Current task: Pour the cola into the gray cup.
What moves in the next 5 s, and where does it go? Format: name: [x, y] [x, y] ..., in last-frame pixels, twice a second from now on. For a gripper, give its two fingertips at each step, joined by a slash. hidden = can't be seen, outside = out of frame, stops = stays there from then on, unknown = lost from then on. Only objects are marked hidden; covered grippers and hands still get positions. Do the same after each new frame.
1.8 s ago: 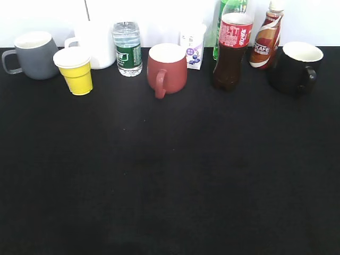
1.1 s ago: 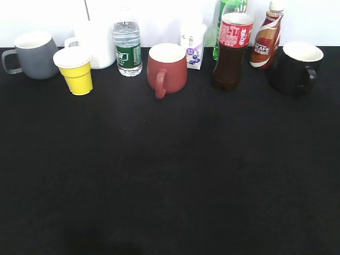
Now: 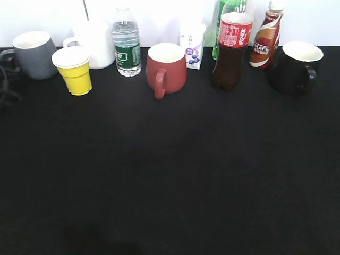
gray mug: [34, 56] [40, 65] [46, 74] [51, 81] [53, 82] [54, 82] [58, 86] [79, 104] [79, 114] [80, 120] [80, 122]
cola bottle: [233, 44] [233, 44] [233, 44] [233, 42] [235, 31] [237, 21] [205, 22] [160, 43] [153, 57] stops
robot's left gripper: outside/[10, 62] [1, 52]/[3, 52] outside [19, 65]/[23, 66] [18, 63]/[22, 64] [22, 67]/[26, 68] [28, 72]/[31, 73] [53, 83]/[57, 85] [52, 89]/[55, 91] [54, 95]/[57, 97] [55, 96]/[58, 98]
robot's right gripper: outside outside outside [241, 64]/[274, 62] [217, 56]/[243, 56] [224, 43]/[242, 40] [189, 42]/[207, 28] [167, 59]/[176, 37] [177, 55]/[179, 33] [178, 47]/[180, 25] [179, 43]/[180, 21]

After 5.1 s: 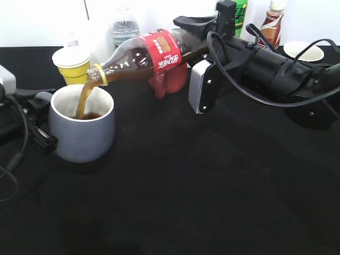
gray mug: [80, 123] [80, 118] [79, 114] [71, 103] [51, 84] [32, 64] [32, 61] stops
cola bottle: [152, 55] [156, 46] [160, 36] [177, 31] [211, 32] [245, 33] [247, 30] [238, 26] [229, 38] [233, 44] [233, 46]
robot's left gripper: [55, 96]/[58, 98] [55, 96]/[58, 98] [53, 90]/[56, 92] [38, 75]/[41, 76] outside outside/[2, 64] outside/[7, 67] outside outside stops
robot's right gripper: [179, 43]/[180, 21] [179, 42]/[180, 20] [176, 44]/[180, 21] [168, 37]/[185, 24] [225, 61]/[244, 57] [227, 53]/[247, 49] [230, 52]/[249, 48] [227, 40]/[244, 38] [215, 52]/[230, 50] [217, 59]/[234, 57] [217, 67]/[242, 64]

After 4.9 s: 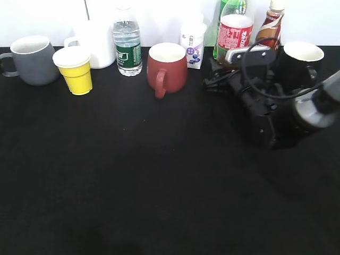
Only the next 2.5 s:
robot's left gripper: outside outside/[11, 72] outside stops
robot's right gripper: [214, 64]/[239, 61] [233, 69]/[262, 63] outside outside stops

